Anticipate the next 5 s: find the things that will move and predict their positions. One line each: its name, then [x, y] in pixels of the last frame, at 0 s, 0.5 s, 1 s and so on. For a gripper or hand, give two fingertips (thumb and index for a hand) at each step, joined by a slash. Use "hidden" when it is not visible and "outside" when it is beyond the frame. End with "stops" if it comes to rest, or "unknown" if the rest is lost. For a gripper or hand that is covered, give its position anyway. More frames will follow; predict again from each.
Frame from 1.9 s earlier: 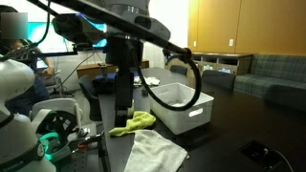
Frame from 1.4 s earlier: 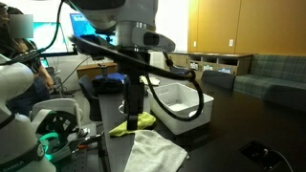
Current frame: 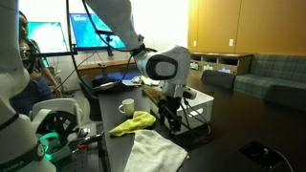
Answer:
white towel: [154, 155] [154, 155] [154, 155] [154, 155] [154, 155] [154, 155] [155, 154] [160, 157] [163, 149] [162, 127] [160, 106]
human hand on the left: [25, 53]/[26, 49] outside outside outside outside outside outside [28, 49]/[30, 46] [29, 29]/[32, 27] [32, 3]/[36, 2] [40, 3]/[45, 3]
gripper: [171, 138]/[162, 126] [174, 144]/[167, 131] [172, 157]/[167, 141] [171, 160]/[168, 144] [172, 160]/[171, 144] [172, 156]/[172, 147] [173, 153]/[173, 151] [175, 152]/[175, 150] [175, 132]/[174, 131] [167, 94]/[165, 94] [166, 72]/[164, 72]

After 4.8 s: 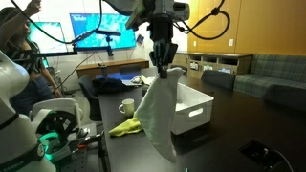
white towel: [158, 111] [163, 98] [167, 87] [171, 76] [174, 73] [174, 75] [177, 96] hidden hidden hidden hidden
human hand on the left: [35, 2]/[41, 1] [47, 5]/[53, 5] [58, 13]/[63, 12] [68, 21]/[73, 20] [73, 28]/[77, 27] [75, 31]/[80, 30] [65, 30]/[72, 29] outside outside outside outside
gripper: [165, 78]/[163, 79] [168, 63]/[166, 63] [172, 50]/[170, 51] [176, 46]/[174, 47] [178, 46]/[176, 47] [179, 51]/[178, 52] [184, 54]/[178, 56] [198, 61]/[183, 67] [210, 96]/[190, 98] [207, 151]/[183, 142] outside/[180, 168]

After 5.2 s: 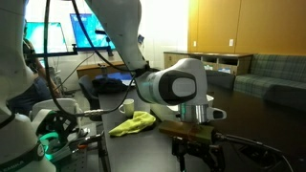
gripper: outside/[184, 170] outside outside outside outside outside outside outside outside outside outside

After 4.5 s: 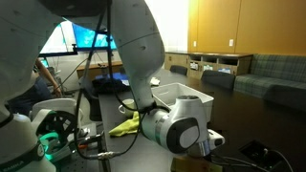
green and white marker: hidden hidden hidden hidden hidden hidden hidden [199, 157] [185, 134] [175, 122] [170, 120]
human hand on the right: [57, 93]/[60, 97] [57, 92]/[60, 96] [57, 92]/[61, 96] [57, 91]/[61, 95] [57, 91]/[61, 95] [57, 92]/[61, 95] [57, 92]/[60, 96] [57, 92]/[61, 96] [59, 90]/[62, 94] [54, 90]/[57, 93] [50, 90]/[53, 93]
gripper: outside outside outside outside outside outside outside [203, 160]/[198, 159] [188, 131]/[184, 131] [178, 122]/[174, 122] [173, 120]/[169, 120]

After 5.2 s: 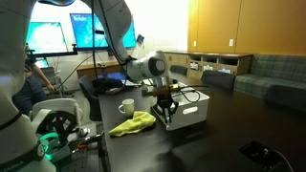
green and white marker: [168, 122] [160, 125] [154, 117] [148, 108] [143, 103] [137, 98] [134, 96] [132, 96] [129, 95] [131, 96] [134, 97]
human hand on the left: outside [27, 44]/[30, 43] [30, 43]/[35, 42] [34, 41]/[41, 41] [35, 42]/[41, 42] [35, 42]/[41, 43] [35, 42]/[41, 44] [33, 42]/[39, 44] [32, 41]/[38, 43] [31, 42]/[36, 44] [30, 42]/[34, 44]
human hand on the right: [50, 90]/[54, 93] [50, 89]/[54, 92] [50, 89]/[54, 92] [50, 88]/[55, 91] [51, 87]/[55, 90] [51, 86]/[56, 88] [52, 85]/[57, 88] [54, 85]/[58, 88] [54, 85]/[58, 88] [55, 84]/[59, 87] [55, 83]/[60, 86]
gripper: [171, 122]/[167, 122] [163, 126]/[160, 127] [156, 118]/[153, 118] [150, 107]/[147, 108] [144, 101]/[141, 101] [138, 97]/[135, 97] [138, 93]/[135, 92] [136, 92]/[134, 92] [133, 93]/[130, 92] [134, 92]/[132, 92] [140, 94]/[137, 94]

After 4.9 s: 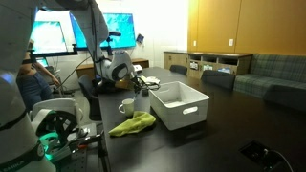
green and white marker: [135, 98] [133, 96] [131, 93] [130, 92] [130, 94] [130, 97] [130, 99] [129, 101] [129, 103] stops
human hand on the left: [30, 43]/[33, 44] [32, 41]/[36, 43] [34, 39]/[40, 42] [34, 39]/[41, 42] [33, 41]/[39, 43] [31, 42]/[37, 44] [29, 44]/[33, 45] outside outside [28, 28]/[32, 26] [33, 36]/[40, 34]
gripper: [138, 93]/[136, 92] [140, 95]/[138, 95] [134, 92]/[132, 93] [132, 89]/[130, 89] [134, 92]/[132, 91] [133, 94]/[131, 93] [133, 95]/[131, 95] [132, 97]/[130, 97] [134, 99]/[131, 98] [139, 98]/[129, 97] [142, 95]/[131, 94]

